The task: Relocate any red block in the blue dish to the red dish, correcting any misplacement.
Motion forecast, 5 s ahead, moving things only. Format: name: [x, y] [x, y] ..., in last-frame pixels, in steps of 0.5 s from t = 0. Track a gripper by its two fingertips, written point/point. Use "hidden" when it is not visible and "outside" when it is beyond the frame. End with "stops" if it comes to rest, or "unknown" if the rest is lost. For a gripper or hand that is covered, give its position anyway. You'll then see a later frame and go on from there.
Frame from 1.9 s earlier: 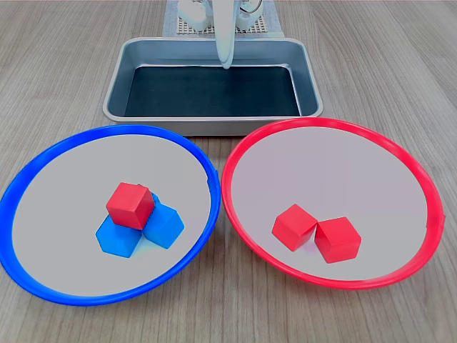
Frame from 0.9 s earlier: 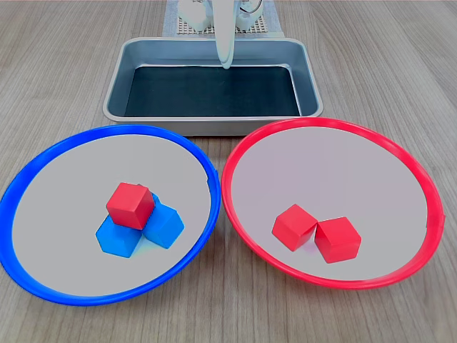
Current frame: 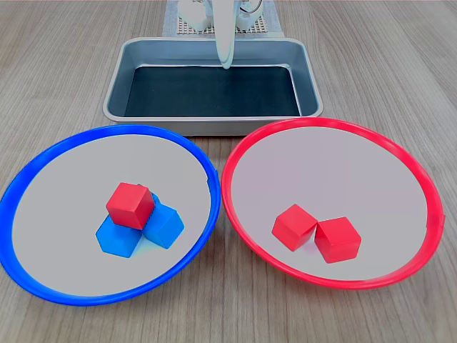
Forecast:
white robot gripper: [224, 61]/[226, 68] [219, 37]/[220, 44] [205, 28]/[208, 34] [161, 81]/[170, 76] [117, 134]/[133, 119] [116, 182]/[133, 160] [115, 196]/[133, 171] [100, 205]/[122, 177] [104, 217]/[126, 184] [104, 223]/[126, 188] [108, 224]/[130, 188]

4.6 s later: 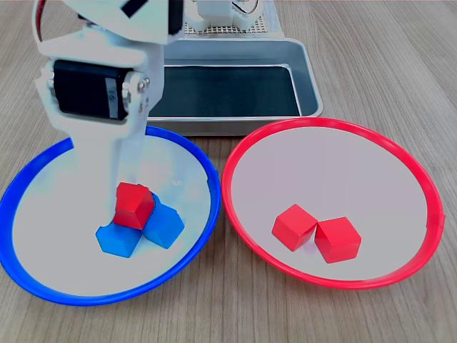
red cube block: [131, 206] [128, 205] [126, 204] [271, 174] [328, 166] [317, 190] [320, 200] stops
white robot gripper: [104, 224]/[126, 189] [109, 223]/[130, 188] [114, 222]/[134, 187] [278, 192]/[267, 159] [344, 182]/[319, 144] [330, 207]/[312, 170] [332, 215]/[314, 177] [353, 191]/[317, 153] [299, 76]/[283, 74] [226, 25]/[226, 34] [214, 32]/[216, 40]

